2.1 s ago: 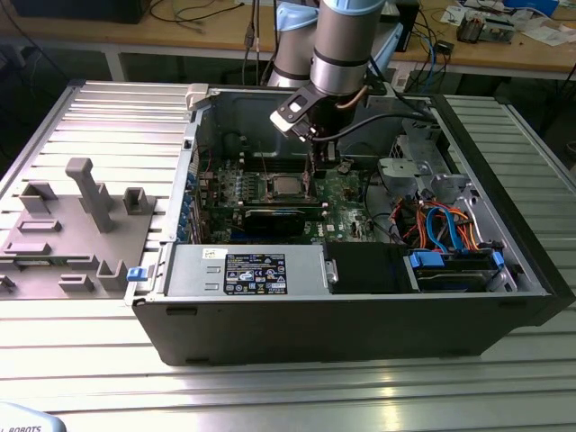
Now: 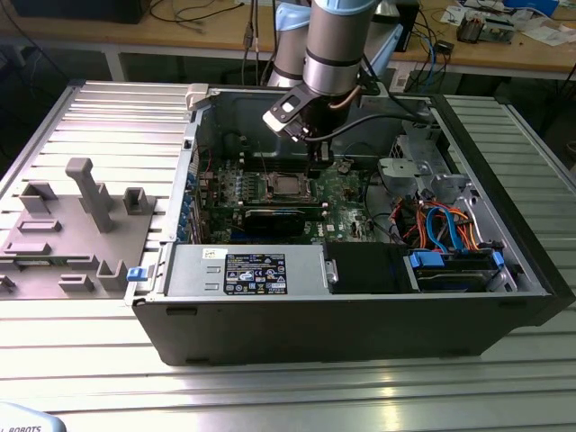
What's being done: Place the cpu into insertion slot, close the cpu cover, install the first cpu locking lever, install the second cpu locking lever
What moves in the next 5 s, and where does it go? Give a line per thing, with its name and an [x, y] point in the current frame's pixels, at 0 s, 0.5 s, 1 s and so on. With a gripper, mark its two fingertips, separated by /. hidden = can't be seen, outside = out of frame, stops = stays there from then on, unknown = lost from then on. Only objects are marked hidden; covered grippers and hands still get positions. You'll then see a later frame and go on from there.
gripper: [312, 176]/[312, 176] [311, 176]/[311, 176] [310, 176]/[310, 176] [309, 176]/[309, 176] [307, 176]/[307, 176] [306, 177]/[306, 176] [305, 177]/[305, 176] stops

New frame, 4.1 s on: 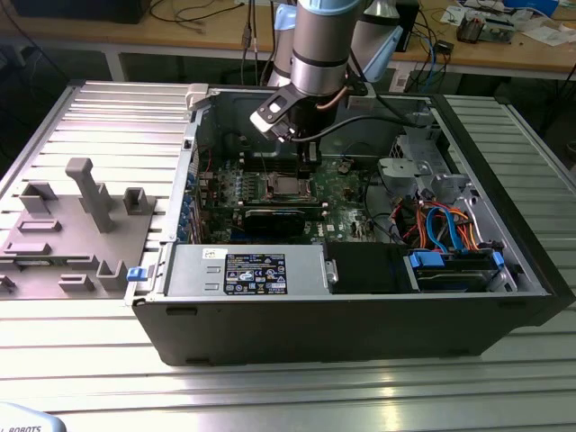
gripper: [302, 177]/[302, 176] [301, 177]/[301, 176] [300, 177]/[300, 176] [299, 177]/[299, 177] [298, 177]/[298, 177] [297, 177]/[296, 177] [296, 178]/[296, 177] [296, 178]/[296, 177] [295, 178]/[295, 178] stops

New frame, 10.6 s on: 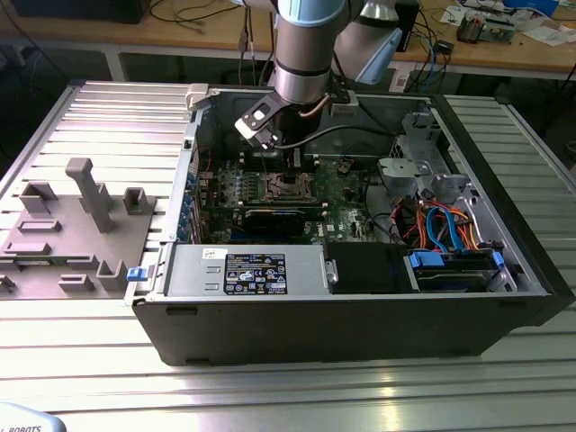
gripper: [289, 181]/[289, 181] [289, 177]/[289, 177] [290, 173]/[290, 173] stops

